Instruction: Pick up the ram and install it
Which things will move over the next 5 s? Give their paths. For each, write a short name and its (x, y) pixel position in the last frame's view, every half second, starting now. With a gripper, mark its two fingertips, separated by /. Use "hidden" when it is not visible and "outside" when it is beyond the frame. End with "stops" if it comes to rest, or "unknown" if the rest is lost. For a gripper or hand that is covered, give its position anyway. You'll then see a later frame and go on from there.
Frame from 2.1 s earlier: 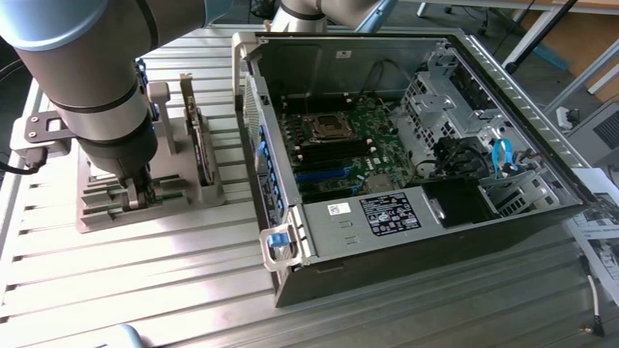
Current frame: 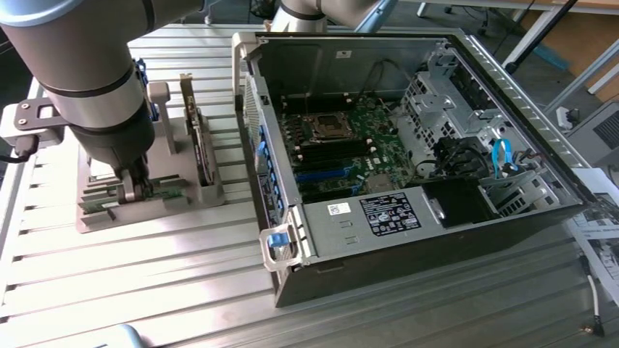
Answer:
green RAM stick: (131, 198) (130, 196) (130, 193) (128, 191) (127, 189) (126, 187) (124, 184) (122, 181) (120, 178) (118, 175) (116, 172)
gripper: (144, 193)/(144, 194) (143, 191)/(143, 192) (143, 189)/(143, 190) (142, 186)/(142, 187) (141, 184)/(141, 185) (140, 181)/(140, 182) (138, 178)/(138, 179) (137, 174)/(137, 175) (136, 171)/(136, 172) (134, 167)/(134, 168) (133, 164)/(133, 165)

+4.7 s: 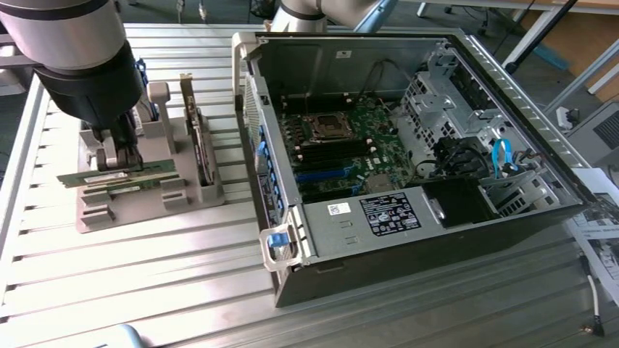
green RAM stick: (117, 174) (115, 171) (114, 168) (112, 165) (110, 162) (108, 158) (106, 155) (103, 152) (101, 148) (99, 144) (97, 140)
gripper: (134, 166)/(134, 167) (133, 163)/(133, 164) (131, 159)/(131, 160) (130, 156)/(130, 157) (129, 152)/(129, 154) (127, 149)/(127, 150) (126, 145)/(126, 147) (124, 142)/(124, 143) (123, 138)/(123, 139) (121, 134)/(121, 135) (120, 130)/(120, 131)

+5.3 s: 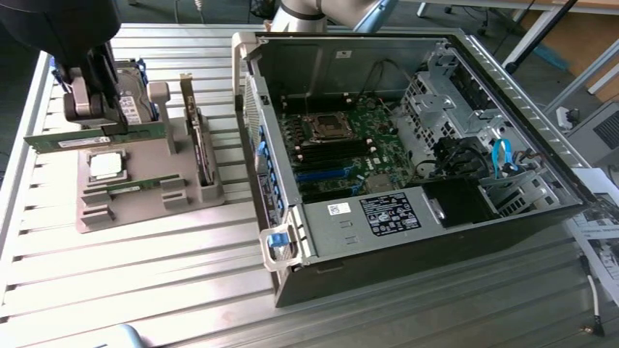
green RAM stick: (96, 137) (94, 134) (91, 131) (88, 126) (86, 123) (84, 120) (85, 119) (90, 118) (94, 118) (99, 117) (104, 117)
gripper: (119, 128)/(119, 129) (117, 123)/(117, 125) (115, 119)/(115, 120) (113, 115)/(113, 116) (112, 111)/(112, 112) (110, 107)/(110, 108) (110, 107)/(110, 108) (112, 107)/(112, 108) (117, 107)/(117, 108) (125, 106)/(125, 108) (132, 106)/(132, 107)

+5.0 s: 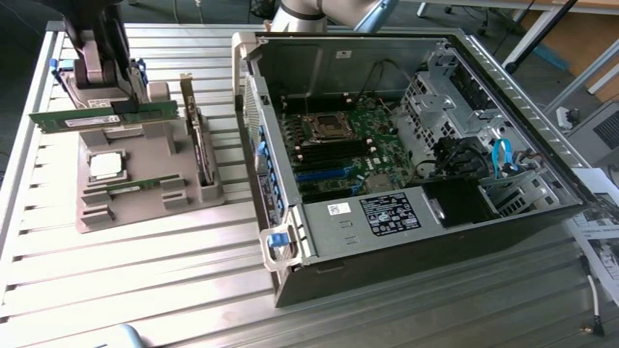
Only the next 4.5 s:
green RAM stick: (104, 117) (112, 117) (121, 116) (131, 116) (139, 116) (145, 115) (152, 115) (157, 114) (163, 114) (167, 114)
gripper: (132, 106)/(132, 107) (139, 106)/(139, 107) (147, 105)/(147, 107) (157, 105)/(157, 106) (164, 105)/(165, 106) (170, 104)/(171, 106) (176, 104)/(177, 106) (183, 104)/(183, 105) (188, 104)/(188, 105) (194, 104)/(194, 105)

